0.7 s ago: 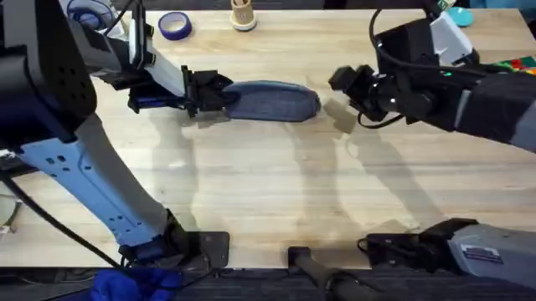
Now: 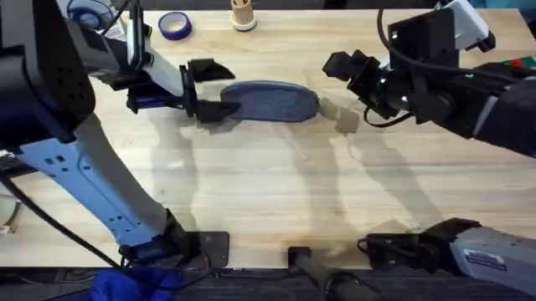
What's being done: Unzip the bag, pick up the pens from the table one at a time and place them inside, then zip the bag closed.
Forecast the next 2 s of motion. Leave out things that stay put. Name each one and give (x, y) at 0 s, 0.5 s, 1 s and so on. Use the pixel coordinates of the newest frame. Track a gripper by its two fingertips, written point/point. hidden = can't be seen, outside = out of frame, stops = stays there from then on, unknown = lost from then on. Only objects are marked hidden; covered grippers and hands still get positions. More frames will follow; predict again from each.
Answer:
robot's left gripper: (234, 77)/(239, 100) (232, 71)/(238, 100) (226, 65)/(230, 97) (197, 63)/(215, 91) (158, 72)/(197, 87)
robot's right gripper: (333, 74)/(362, 96) (330, 68)/(362, 83) (324, 61)/(360, 69) (316, 61)/(356, 59) (352, 87)/(398, 75)

